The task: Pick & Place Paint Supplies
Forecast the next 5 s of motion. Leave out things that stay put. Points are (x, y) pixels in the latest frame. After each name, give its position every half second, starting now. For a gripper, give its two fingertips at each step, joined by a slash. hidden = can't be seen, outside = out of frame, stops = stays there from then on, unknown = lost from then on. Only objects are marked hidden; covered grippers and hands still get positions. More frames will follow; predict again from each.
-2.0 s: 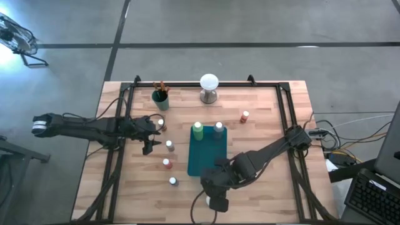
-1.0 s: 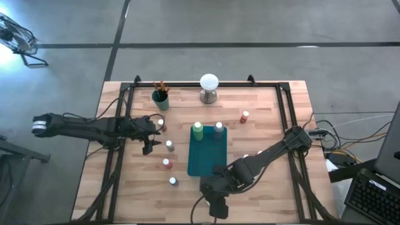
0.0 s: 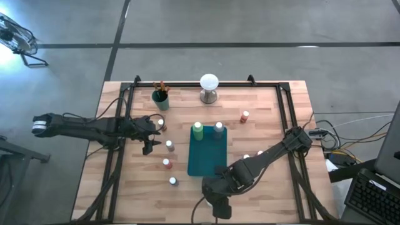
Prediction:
large white paint bottle: (211, 202) hidden hidden hidden hidden hidden hidden hidden hidden hidden (208, 154)
robot's right gripper: (215, 201)/(215, 194) (213, 205)/(214, 196) (212, 203)/(213, 196) (210, 205)/(211, 196) (211, 205)/(212, 198) (211, 203)/(212, 198) (213, 198)/(213, 192) (213, 197)/(214, 192) (212, 196)/(213, 190) (211, 180)/(211, 174) (209, 156)/(210, 151)

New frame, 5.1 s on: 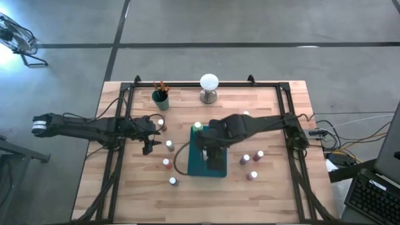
large white paint bottle: (208, 154) (207, 145) (205, 143) (207, 141) (209, 138) stops
robot's right gripper: (209, 153)/(210, 148) (209, 145)/(209, 140) (206, 142)/(206, 138) (209, 138)/(208, 133) (210, 134)/(210, 130) (209, 133)/(209, 129) (209, 133)/(209, 129) (210, 134)/(210, 127) (210, 126)/(211, 120) (211, 123)/(211, 120) (209, 119)/(209, 119)

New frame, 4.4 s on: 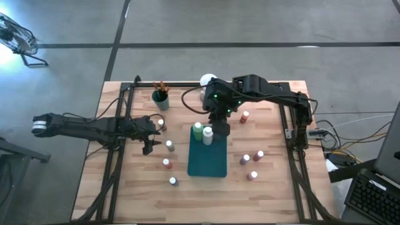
robot's right gripper: (210, 123)/(210, 120) (207, 121)/(207, 120) (226, 110)/(226, 110) (239, 111)/(240, 108) (242, 112)/(245, 108) (246, 119)/(247, 114) (244, 117)/(245, 112) (244, 117)/(245, 110) (243, 118)/(245, 112) stops

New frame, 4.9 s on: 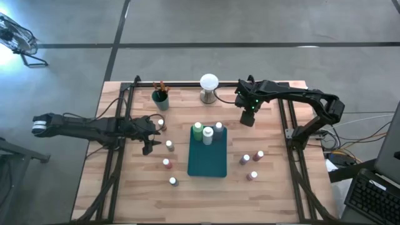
small red paint bottle: hidden hidden hidden hidden hidden (238, 124) (236, 127) (233, 132) (230, 136) (224, 138) (220, 141)
robot's right gripper: (244, 117)/(245, 114) (242, 116)/(243, 112) (242, 116)/(243, 113) (242, 120)/(243, 116) (241, 123)/(241, 120) (239, 123)/(239, 120) (237, 126)/(238, 122) (237, 131)/(237, 127) (232, 137)/(233, 133) (224, 141)/(225, 136) (219, 142)/(220, 138)

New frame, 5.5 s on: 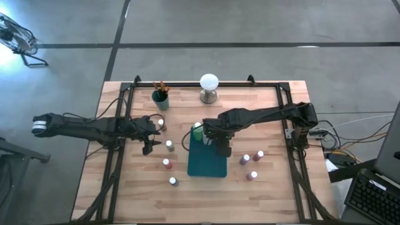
robot's right gripper: (219, 143)/(219, 139) (218, 142)/(219, 138) (218, 143)/(220, 139) (218, 143)/(220, 139) (217, 144)/(221, 137) (218, 144)/(223, 133) (234, 149)/(237, 139) (244, 159)/(249, 150) stops

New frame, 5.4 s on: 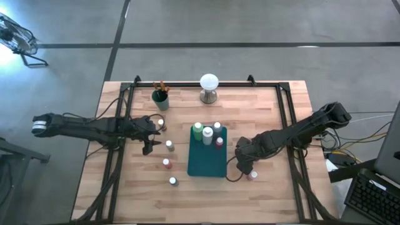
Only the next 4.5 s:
small purple paint bottle: hidden hidden hidden (238, 154) (234, 152) (225, 150) hidden hidden hidden hidden
robot's right gripper: (244, 162)/(249, 154) (244, 160)/(248, 155) (245, 159)/(247, 156) (243, 156)/(246, 152) (237, 152)/(239, 148) (230, 153)/(231, 148) (221, 153)/(222, 148) (214, 149)/(216, 144) stops

